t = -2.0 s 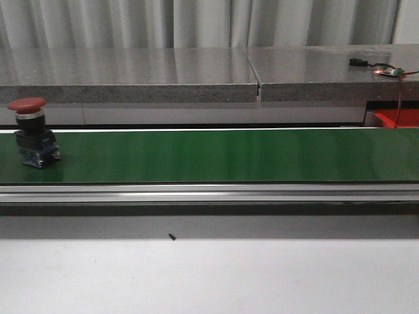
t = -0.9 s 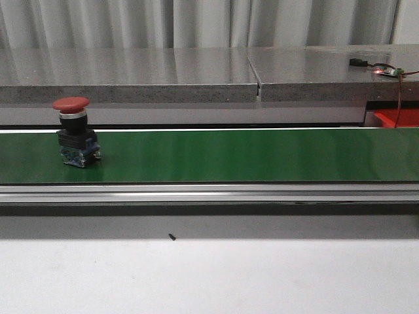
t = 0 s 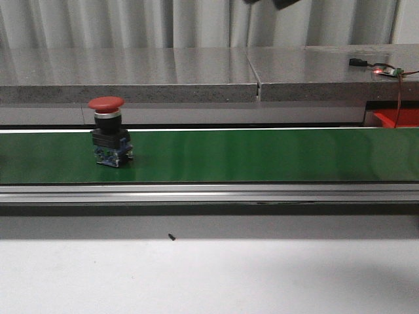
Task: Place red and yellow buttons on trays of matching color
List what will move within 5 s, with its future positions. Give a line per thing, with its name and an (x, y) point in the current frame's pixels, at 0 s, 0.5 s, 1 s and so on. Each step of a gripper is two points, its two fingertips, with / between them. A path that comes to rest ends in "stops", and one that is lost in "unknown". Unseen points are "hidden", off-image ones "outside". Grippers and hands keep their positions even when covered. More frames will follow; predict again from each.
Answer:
red push button: (111, 132) (130, 132) (150, 132) (164, 129) (253, 59) (349, 38) hidden hidden hidden hidden hidden
yellow push button: hidden (1, 136) (10, 133) (25, 133) (43, 133) (62, 133) (81, 132) (100, 132) (119, 132) (139, 132) (158, 132)
robot's right gripper: outside (163, 78)/(194, 77) (153, 117)/(183, 110) (141, 117)/(163, 113) (212, 41)/(232, 42) (391, 22)/(411, 24) outside outside outside outside outside

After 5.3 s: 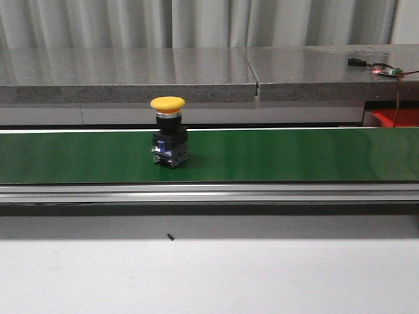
yellow push button: (170, 132) (189, 132) (209, 132) (228, 132) (247, 131) (254, 119) (301, 83) (364, 39) hidden hidden hidden
robot's right gripper: outside (384, 19)/(412, 22) (319, 57)/(339, 57) (273, 127)/(288, 120) (245, 107)/(264, 104) (240, 112)/(255, 110) (260, 46)/(276, 47) outside outside outside outside

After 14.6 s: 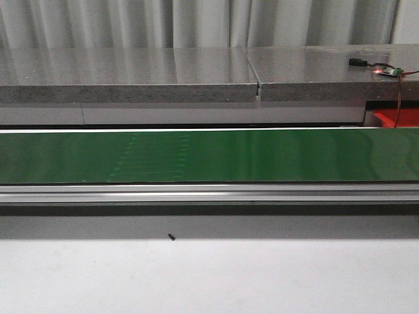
red push button: hidden hidden (1, 148) (4, 142) (9, 133) (26, 133) (44, 133) (64, 133) (84, 133) (104, 133) (123, 132)
yellow push button: hidden hidden hidden hidden hidden hidden hidden hidden (1, 133) (6, 127) (18, 127)

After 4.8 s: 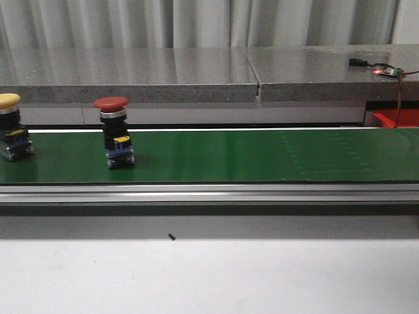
red push button: (115, 132) (134, 132) (153, 132) (182, 122) (253, 72) (377, 27) hidden hidden hidden hidden hidden
yellow push button: (12, 127) (28, 127) (45, 126) (62, 126) (82, 126) (101, 126) (122, 126) (141, 126) (158, 126) (175, 126) (194, 126)
robot's right gripper: outside (213, 24)/(250, 28) (146, 89)/(195, 89) (138, 123)/(179, 120) (179, 91)/(204, 92) outside/(391, 1) outside outside outside outside outside

